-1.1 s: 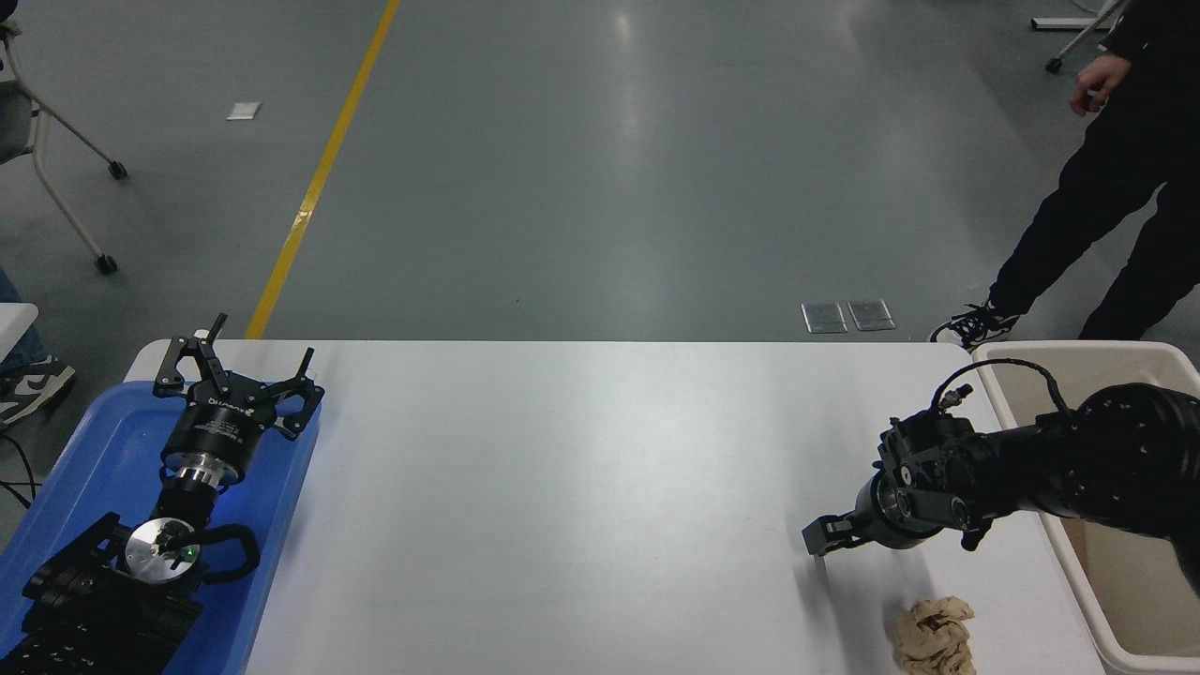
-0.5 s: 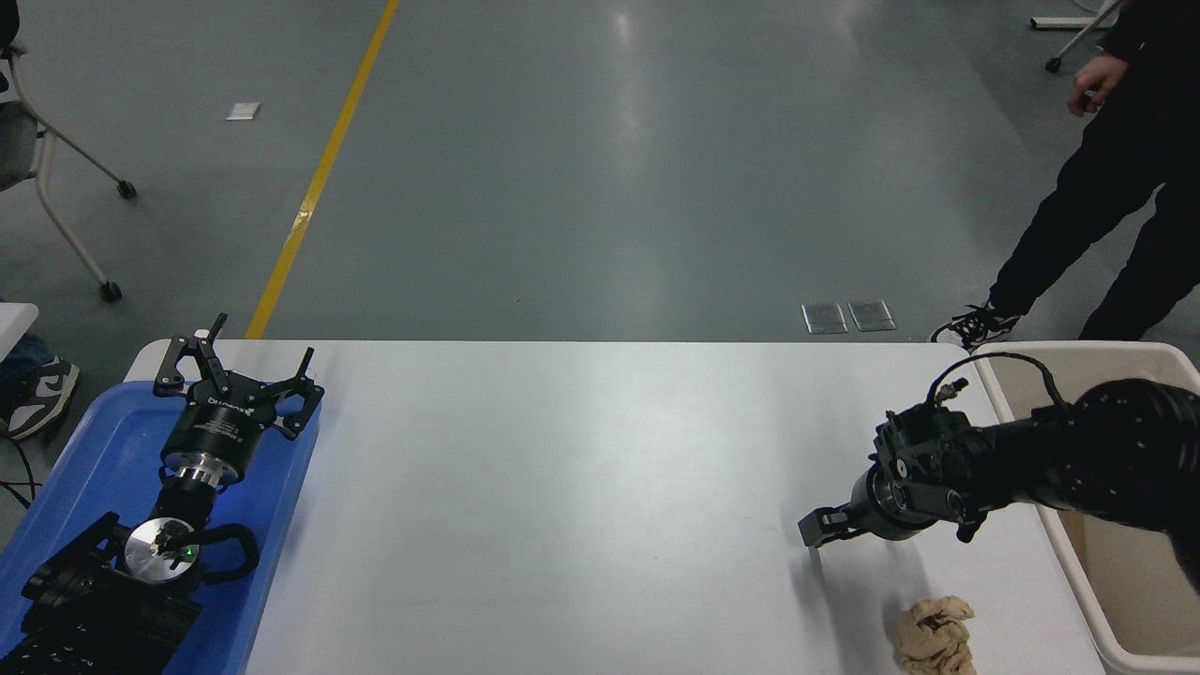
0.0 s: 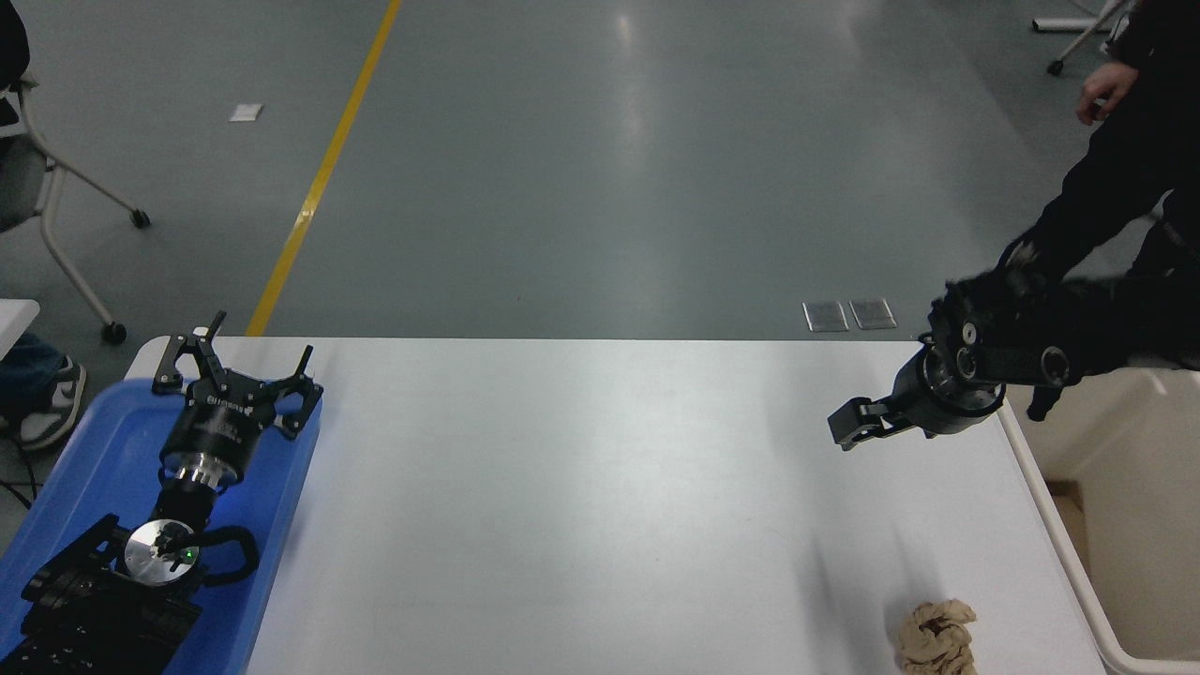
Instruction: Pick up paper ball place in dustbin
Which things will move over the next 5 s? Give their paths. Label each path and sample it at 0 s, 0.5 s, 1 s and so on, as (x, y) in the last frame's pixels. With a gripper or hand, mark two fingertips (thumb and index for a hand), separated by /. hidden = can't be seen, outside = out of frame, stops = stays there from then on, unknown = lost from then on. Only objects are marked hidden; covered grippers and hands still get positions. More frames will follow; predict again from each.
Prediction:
crumpled brown paper ball: (936, 639) (936, 639) (936, 639) (936, 639) (936, 639) (936, 642) (939, 643) (998, 602) (1096, 437) (1157, 369) hidden
human hand: (1101, 116)/(1084, 122) (1099, 104)/(1082, 109) (1097, 105)/(1078, 111) (1097, 107)/(1078, 112) (1099, 105)/(1080, 110) (1101, 100)/(1082, 106) (1106, 99)/(1088, 105) (1108, 99)/(1090, 105) (1114, 97)/(1096, 103) (1131, 92)/(1112, 97) (1128, 90)/(1109, 92)
robot's right gripper: (862, 429)/(941, 420) (1000, 393)/(1104, 394) (1071, 506)/(1184, 502) (983, 593)/(1073, 589) (937, 629)/(1018, 630) (915, 636)/(994, 642) (943, 640)/(943, 640) (992, 600)/(992, 600) (1092, 423)/(1092, 423) (1177, 350)/(1177, 350) outside

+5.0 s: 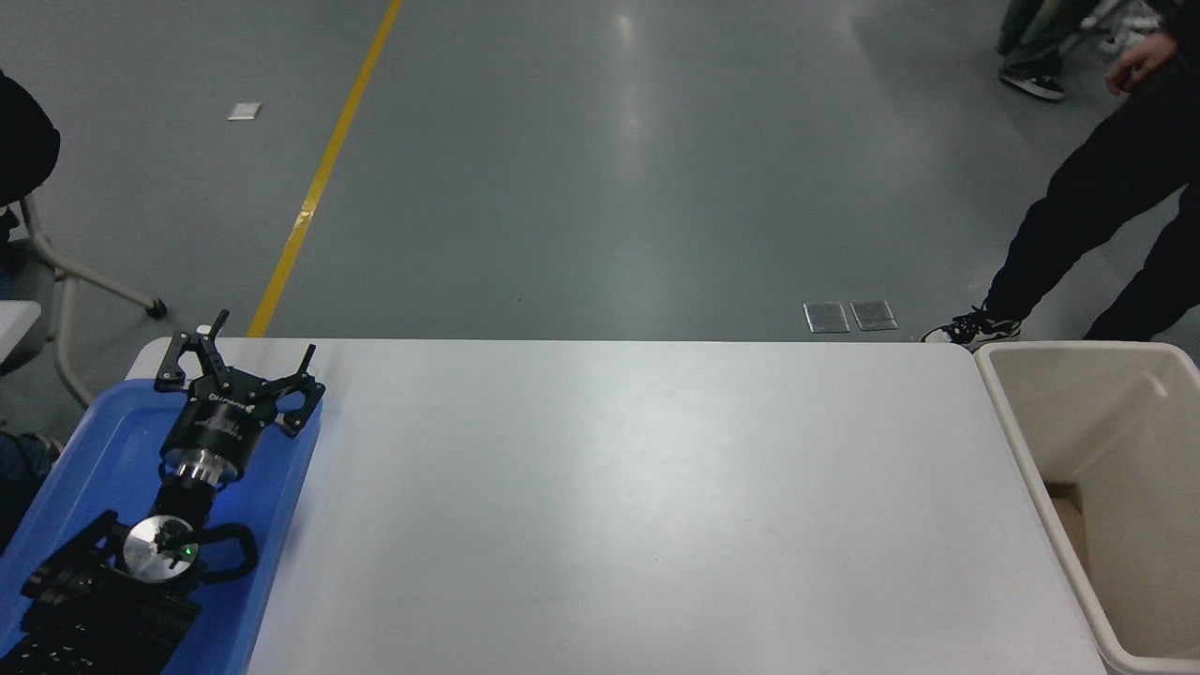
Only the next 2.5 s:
crumpled brown paper ball: hidden (1196, 412) (1115, 500) (1082, 523) hidden hidden
human hand: (1131, 88)/(1112, 90) (1084, 120)/(1065, 123) (1011, 125)/(992, 131) (977, 114)/(956, 118) (997, 115)/(979, 118) (1024, 161)/(1009, 161)
robot's right gripper: outside outside (1113, 483)/(1175, 526) (1111, 476)/(1186, 529) (1047, 404)/(1131, 434) (917, 422)/(1007, 435)

